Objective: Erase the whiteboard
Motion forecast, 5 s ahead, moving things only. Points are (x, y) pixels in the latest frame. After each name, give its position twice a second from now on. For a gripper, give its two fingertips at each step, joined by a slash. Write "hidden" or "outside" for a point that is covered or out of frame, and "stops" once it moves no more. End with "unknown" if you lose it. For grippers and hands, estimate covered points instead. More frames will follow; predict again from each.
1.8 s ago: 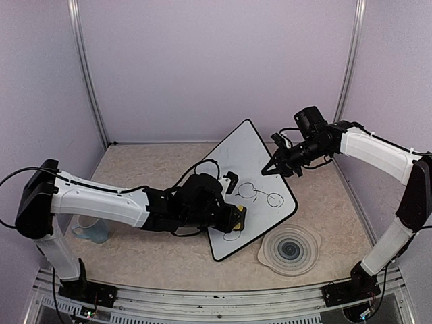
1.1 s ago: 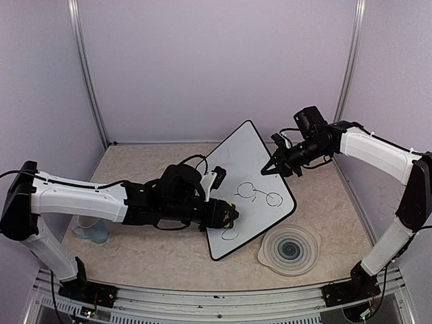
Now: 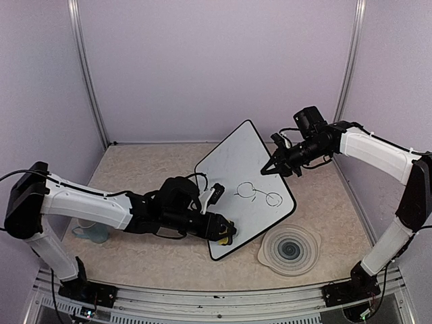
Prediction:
yellow and black eraser: (226, 233) (228, 233) (222, 228) (215, 236) (215, 236) (215, 236) (218, 235) (226, 232) (246, 224) (241, 231) (226, 228)
robot's left gripper: (225, 229)/(235, 231) (229, 232)/(235, 233) (219, 223)/(234, 225) (221, 231)/(233, 232) (216, 230)/(228, 230) (205, 236)/(219, 235) (212, 237)/(222, 236) (217, 235)/(222, 235) (243, 222)/(249, 223) (226, 235)/(231, 236) (231, 232)/(236, 233)

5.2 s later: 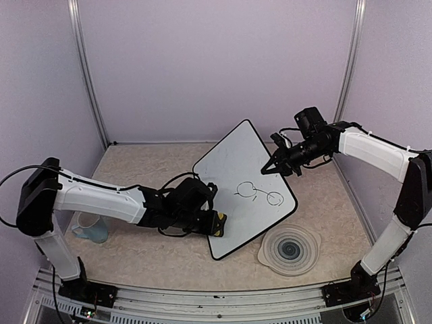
yellow and black eraser: (219, 225) (235, 184) (254, 185) (216, 184) (249, 188) (265, 186) (254, 190) (266, 195) (253, 194) (263, 200) (236, 189)
black-rimmed whiteboard: (241, 190) (239, 188) (238, 187) (234, 185) (234, 185) stops
robot's left gripper: (216, 225)/(221, 225) (231, 186)/(235, 186) (252, 186)/(257, 186) (213, 185)/(218, 185) (247, 190)/(253, 190) (267, 185)/(272, 186) (249, 191)/(254, 192) (269, 197)/(273, 200) (241, 191)/(245, 194) (266, 203)/(270, 208) (232, 187)/(236, 190)
robot's right gripper: (262, 172)/(263, 173) (258, 171)/(259, 172) (256, 170)/(257, 171) (251, 167)/(252, 168) (252, 167)/(252, 168) (251, 167)/(252, 167) (251, 167)/(252, 167) (250, 166)/(251, 167) stops

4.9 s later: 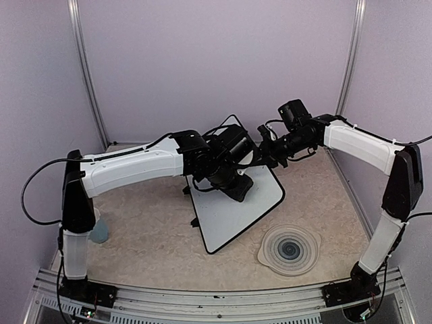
yellow and black eraser: (241, 189) (228, 184) (226, 171) (199, 168) (206, 156) (214, 146) (195, 166) (187, 182) (171, 201) (168, 212) (163, 218)
robot's left gripper: (239, 189)/(244, 192) (225, 187)/(229, 189) (229, 167)/(233, 167) (186, 180)/(190, 178) (206, 158)/(209, 156) (213, 148)/(216, 146) (192, 167)/(195, 166) (187, 177)/(190, 176) (162, 210)/(168, 209) (162, 213)/(177, 211) (160, 217)/(180, 211)
robot's right gripper: (248, 164)/(249, 165) (248, 164)/(249, 165) (248, 164)/(249, 165) (248, 165)/(249, 165) (249, 165)/(250, 166) (250, 165)/(250, 166) (247, 164)/(251, 167) (247, 159)/(257, 167) (257, 142)/(270, 154) (271, 135)/(283, 149) (272, 136)/(284, 150)

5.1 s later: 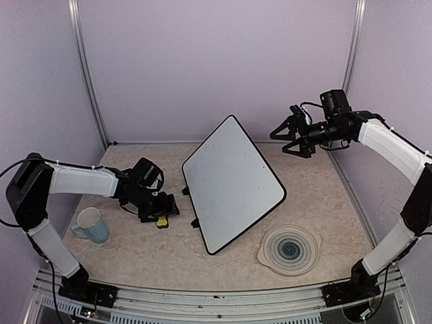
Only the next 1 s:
robot's left gripper: (159, 219)/(179, 213) (146, 219)/(168, 213) (146, 191)/(169, 183)

